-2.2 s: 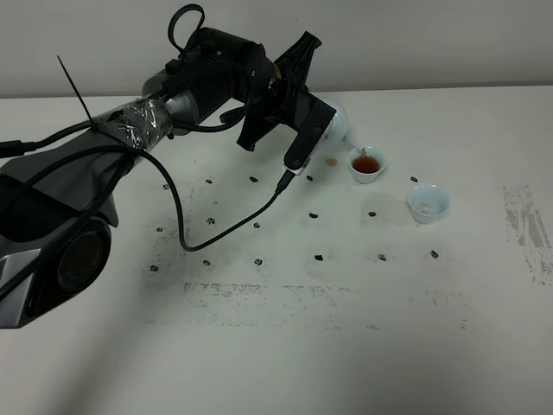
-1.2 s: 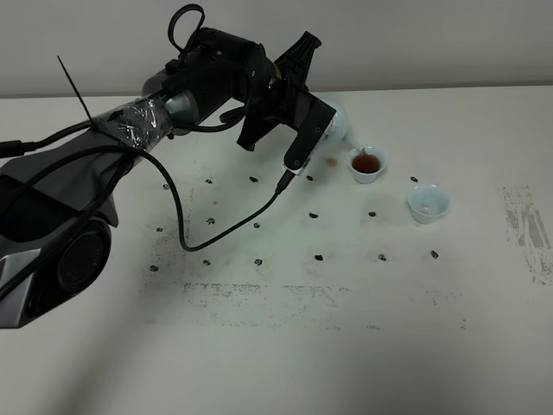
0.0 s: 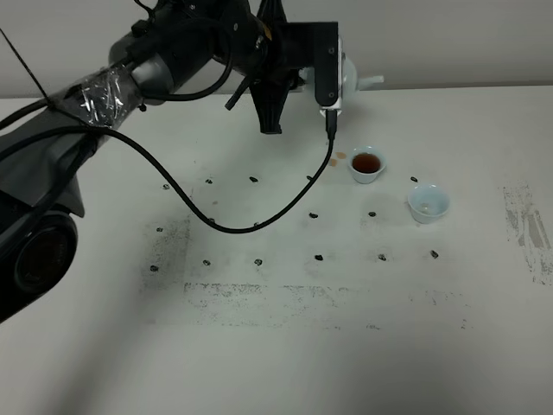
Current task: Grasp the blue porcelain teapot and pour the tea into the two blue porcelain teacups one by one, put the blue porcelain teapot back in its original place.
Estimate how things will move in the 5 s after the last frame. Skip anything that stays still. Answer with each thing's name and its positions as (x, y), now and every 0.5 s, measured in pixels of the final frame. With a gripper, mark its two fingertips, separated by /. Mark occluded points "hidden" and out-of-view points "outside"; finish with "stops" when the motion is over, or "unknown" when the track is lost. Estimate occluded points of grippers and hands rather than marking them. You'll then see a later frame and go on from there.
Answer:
pale blue porcelain teapot: (333, 80) (332, 101) (330, 124) (322, 142) (319, 133) (319, 130) (313, 162) (321, 177) (336, 177) (352, 175) (360, 179)
black robot gripper: (301, 76)/(301, 85) (301, 100)/(304, 108) (301, 126)/(305, 134) (295, 146)/(300, 154) (292, 137)/(297, 144) (291, 133)/(296, 140) (284, 163)/(288, 171) (289, 175)/(291, 183) (303, 174)/(305, 183) (319, 172)/(320, 181) (327, 175)/(327, 183)

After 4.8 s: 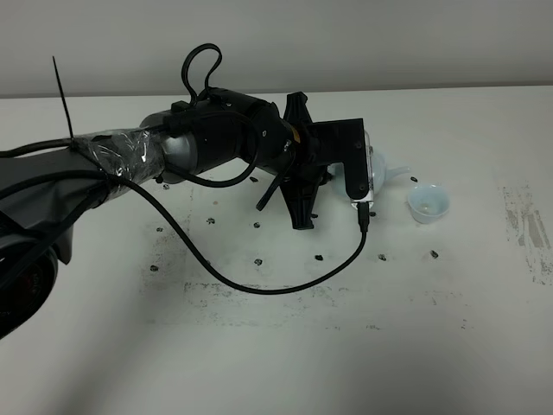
pale blue porcelain teapot: (360, 175) (360, 184) (359, 184) (368, 184) (371, 183) (376, 180) (378, 186) (381, 192) (378, 186) (372, 179) (365, 170)
black robot gripper: (327, 171)/(327, 180) (327, 179)/(327, 187) (327, 179)/(327, 188) (336, 180)/(336, 189) (339, 180)/(339, 188) (344, 177)/(345, 185) (346, 183)/(347, 192) (349, 189)/(350, 198) (347, 182)/(347, 191) (341, 174)/(341, 183) (335, 165)/(335, 173)

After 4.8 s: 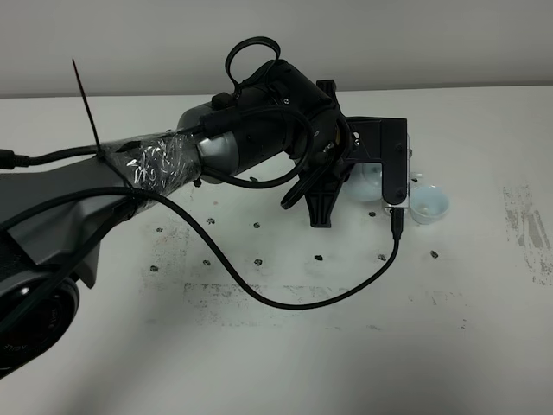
pale blue porcelain teapot: (367, 172) (362, 167) (359, 164) (364, 168) (368, 172) (375, 167) (377, 163) stops
black robot gripper: (337, 167)/(337, 176) (332, 161)/(332, 170) (330, 157)/(329, 166) (335, 160)/(333, 169) (340, 163)/(338, 172) (346, 158)/(345, 167) (349, 153)/(347, 162) (350, 153)/(347, 162) (352, 152)/(348, 161) stops

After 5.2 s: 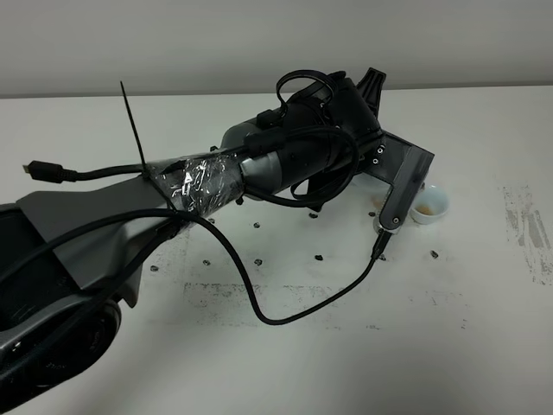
black robot gripper: (356, 150)/(352, 158) (357, 155)/(353, 163) (357, 154)/(353, 162) (357, 153)/(353, 161) (359, 152)/(354, 160) (364, 153)/(359, 161) stops

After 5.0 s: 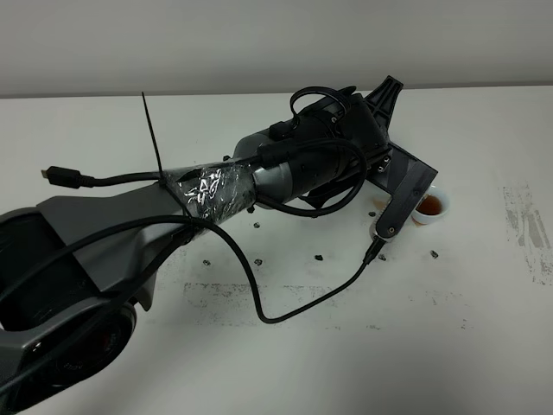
pale blue porcelain teapot: (390, 168) (390, 168) (390, 168) (390, 168) (390, 168) (390, 168) (388, 167) (373, 158) (364, 167) (364, 193) (362, 215)
black robot gripper: (367, 151)/(361, 158) (367, 151)/(361, 158) (367, 151)/(361, 158) (367, 151)/(361, 158) (367, 151)/(361, 158) (367, 151)/(361, 158) (359, 156)/(357, 164) (342, 156)/(344, 164) (333, 168)/(338, 175) (333, 193)/(337, 201) (331, 214)/(335, 222)

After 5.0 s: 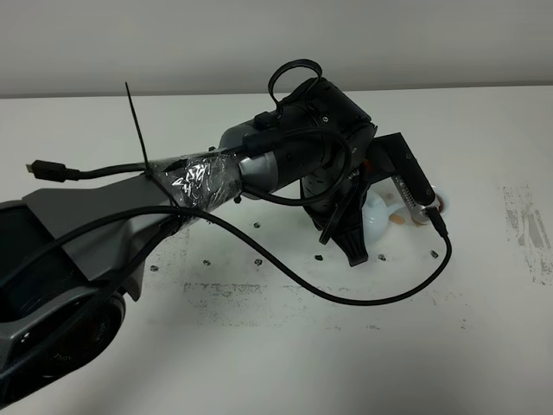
pale blue porcelain teapot: (364, 217) (336, 189) (308, 160) (279, 150) (249, 152) (218, 155) (205, 166) (204, 163) (204, 163) (201, 168) (200, 170)
black robot gripper: (333, 216)/(337, 224) (306, 190)/(311, 197) (279, 164)/(284, 171) (252, 155)/(257, 162) (223, 159)/(229, 165) (195, 163)/(201, 169) (183, 174)/(190, 179) (182, 172)/(189, 177) (182, 172)/(189, 177) (178, 178)/(188, 184) (166, 179)/(186, 190)

